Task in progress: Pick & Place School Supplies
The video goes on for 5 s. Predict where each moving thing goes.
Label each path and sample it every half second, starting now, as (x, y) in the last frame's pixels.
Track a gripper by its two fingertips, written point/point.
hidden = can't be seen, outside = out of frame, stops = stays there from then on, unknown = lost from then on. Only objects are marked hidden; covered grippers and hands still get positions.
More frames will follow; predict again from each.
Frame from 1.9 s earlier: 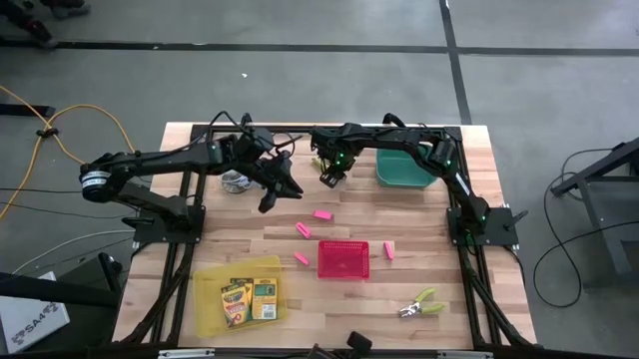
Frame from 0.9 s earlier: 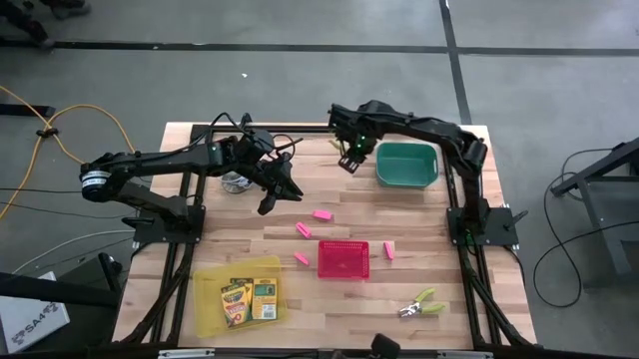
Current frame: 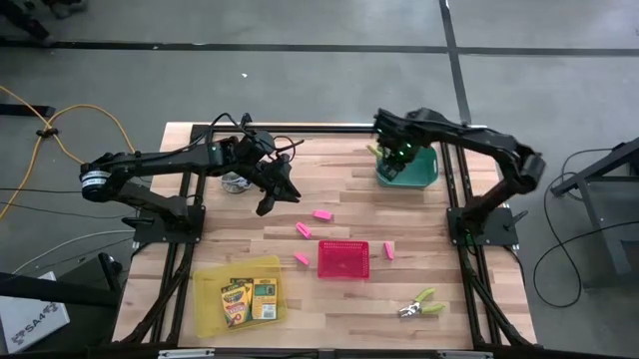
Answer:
green-handled pliers: (382, 156) (395, 170) stops
robot's left gripper: (300, 196)/(299, 200) (302, 195)/(301, 199) (303, 194)/(302, 198) (303, 194)/(302, 198) (303, 194)/(302, 198) (303, 194)/(302, 198) (303, 194)/(302, 198) (303, 194)/(302, 198) (303, 202)/(301, 206) (304, 213)/(302, 217) (308, 213)/(306, 218)
robot's right gripper: (393, 165)/(397, 161) (407, 183)/(411, 179) (410, 176)/(413, 172) (408, 174)/(413, 169) (407, 174)/(412, 168) (406, 167)/(412, 162) (389, 170)/(394, 164) (398, 217)/(400, 208) (412, 252)/(414, 242) (422, 275)/(422, 265) (431, 293)/(428, 283)

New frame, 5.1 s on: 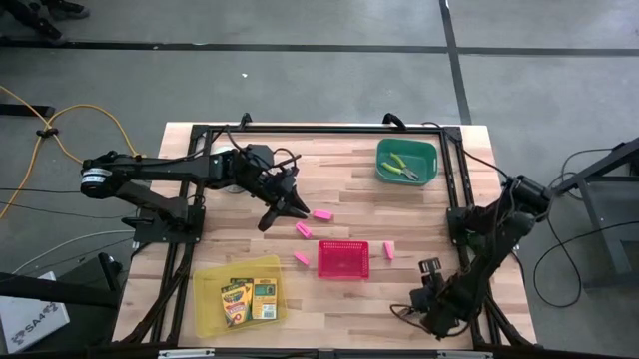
green-handled pliers: (421, 304) (421, 304) (421, 304) (419, 302) (417, 301) (416, 290) (404, 246) (404, 212) (404, 177) (403, 156) (404, 156)
robot's right gripper: (430, 296)/(427, 286) (427, 298)/(424, 288) (424, 298)/(421, 288) (424, 295)/(423, 291) (425, 295)/(424, 293) (423, 292)/(422, 290) (407, 236)/(407, 234) (407, 187)/(408, 185) (412, 164)/(413, 162) stops

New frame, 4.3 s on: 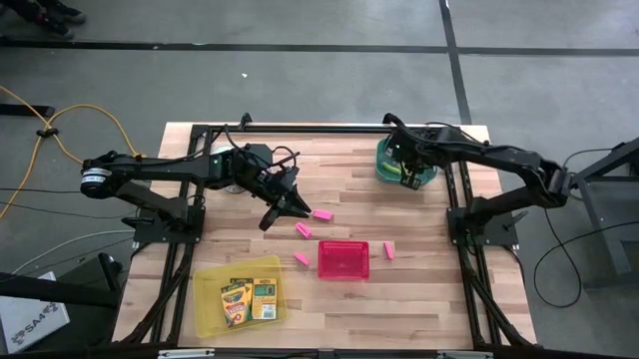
robot's right gripper: (412, 162)/(413, 160) (413, 165)/(413, 163) (412, 161)/(412, 160) (411, 161)/(412, 160) (410, 158)/(411, 157) (409, 154)/(409, 153) (407, 158)/(408, 156) (406, 158)/(408, 155) (401, 156)/(403, 152) (389, 198)/(392, 195) (388, 227)/(393, 223)

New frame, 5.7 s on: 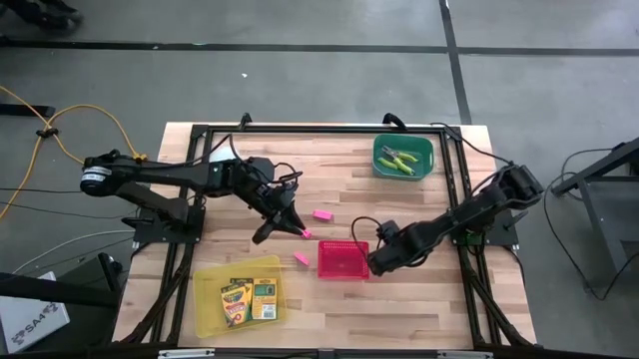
pink eraser: hidden hidden hidden hidden hidden hidden (378, 238) (362, 245) (346, 253) stops
robot's right gripper: (384, 256)/(393, 251) (386, 256)/(395, 251) (386, 256)/(395, 252) (385, 256)/(394, 252) (388, 256)/(393, 254) (390, 256)/(392, 255) (385, 246)/(387, 246) (350, 250)/(351, 249) (347, 259)/(348, 258) stops

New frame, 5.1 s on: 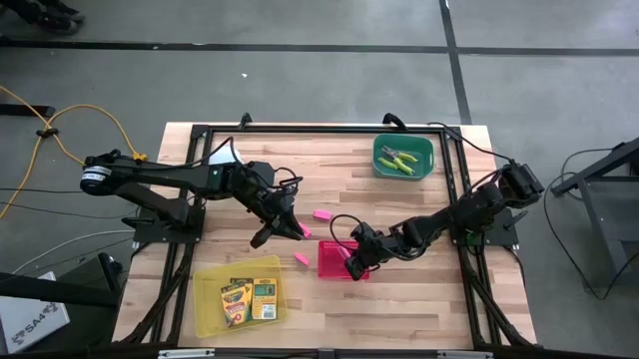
robot's left gripper: (303, 235)/(301, 239) (303, 235)/(301, 239) (301, 236)/(299, 240) (290, 216)/(289, 221) (289, 203)/(289, 208) (295, 232)/(295, 237) (302, 239)/(300, 248) (300, 248)/(298, 258) stops
robot's right gripper: (346, 261)/(347, 259) (345, 262)/(348, 258) (341, 255)/(344, 251) (340, 251)/(342, 248) (349, 271)/(349, 267) (373, 283)/(374, 279) (383, 284)/(385, 280) (391, 290)/(393, 286) (394, 293)/(396, 289) stops

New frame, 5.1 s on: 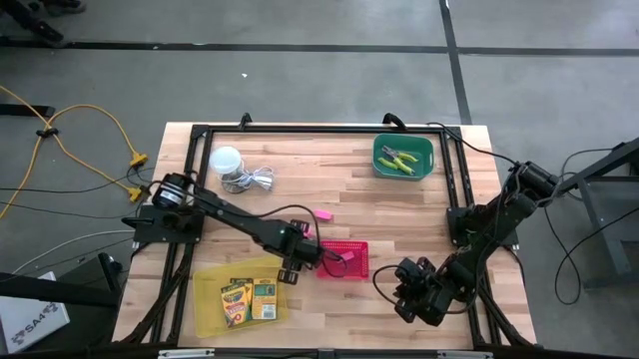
robot's left gripper: (302, 250)/(300, 260) (303, 252)/(300, 262) (302, 255)/(301, 260) (301, 259)/(300, 261) (302, 259)/(302, 260) (318, 248)/(317, 250) (334, 259)/(334, 261) (338, 258)/(336, 264) (324, 238)/(323, 244) (301, 222)/(300, 226) (300, 224)/(298, 228)

